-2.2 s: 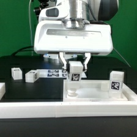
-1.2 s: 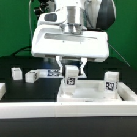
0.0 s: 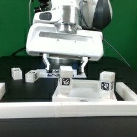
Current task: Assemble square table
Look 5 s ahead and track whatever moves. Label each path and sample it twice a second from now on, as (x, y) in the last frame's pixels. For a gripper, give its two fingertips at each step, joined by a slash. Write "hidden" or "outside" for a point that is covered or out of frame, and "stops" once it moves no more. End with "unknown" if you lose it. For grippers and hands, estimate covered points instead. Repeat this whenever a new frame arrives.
white table leg with markers: (65, 82) (65, 82) (65, 82) (65, 82) (66, 82) (66, 82) (66, 82) (68, 82) (73, 83) (78, 83) (78, 83)
white square tabletop: (85, 92) (85, 92) (85, 92) (85, 92) (85, 92) (86, 91) (86, 91) (90, 91) (96, 92) (100, 92) (100, 92)
white table leg with markers: (107, 86) (107, 86) (107, 86) (107, 86) (107, 86) (108, 86) (109, 86) (113, 85) (118, 86) (123, 86) (123, 86)
gripper: (52, 73)/(77, 75) (52, 68)/(78, 70) (58, 76)/(83, 74) (59, 76)/(84, 73) (52, 75)/(78, 74) (55, 77)/(75, 75) (59, 77)/(71, 76) (60, 77)/(72, 76) (67, 77)/(77, 77) (75, 77)/(81, 78) (78, 77)/(81, 78)

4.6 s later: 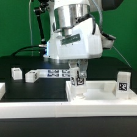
gripper: (76, 77)/(81, 78) (78, 77)/(81, 78) (73, 77)/(89, 78) (72, 78)/(94, 77) (69, 78)/(94, 77) (66, 79)/(92, 77) (73, 79)/(85, 78) (72, 81)/(83, 80) (73, 81)/(82, 82) (75, 80)/(79, 82) (76, 80)/(78, 83)

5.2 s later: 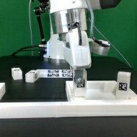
gripper: (76, 80)/(78, 83) (74, 79)/(85, 83) (70, 80)/(89, 82) (67, 80)/(92, 80) (68, 80)/(93, 79) (73, 80)/(86, 79) (74, 80)/(85, 79) (74, 80)/(84, 81) (75, 80)/(82, 81) (77, 80)/(81, 82) (76, 79)/(86, 83)

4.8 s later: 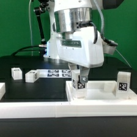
gripper: (77, 80)/(81, 82) (74, 79)/(93, 82) (69, 80)/(94, 80) (67, 81)/(93, 79) (68, 81)/(90, 78) (74, 80)/(85, 79) (73, 80)/(84, 80) (74, 79)/(82, 81) (75, 79)/(80, 81) (76, 79)/(81, 82) (73, 79)/(89, 83)

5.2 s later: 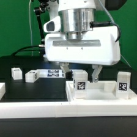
gripper: (71, 79)/(91, 82) (69, 80)/(94, 80) (68, 81)/(94, 80) (74, 81)/(87, 80) (75, 80)/(86, 80) (73, 80)/(84, 81) (75, 80)/(82, 82) (77, 80)/(81, 82) (78, 80)/(81, 82) (74, 79)/(90, 83) (69, 80)/(93, 82)

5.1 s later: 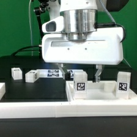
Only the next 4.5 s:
gripper: (69, 80)/(94, 82) (68, 81)/(94, 80) (71, 81)/(88, 80) (74, 80)/(86, 80) (74, 80)/(84, 81) (77, 80)/(84, 82) (80, 79)/(83, 82) (82, 79)/(83, 82) (77, 79)/(90, 83) (74, 79)/(97, 82)

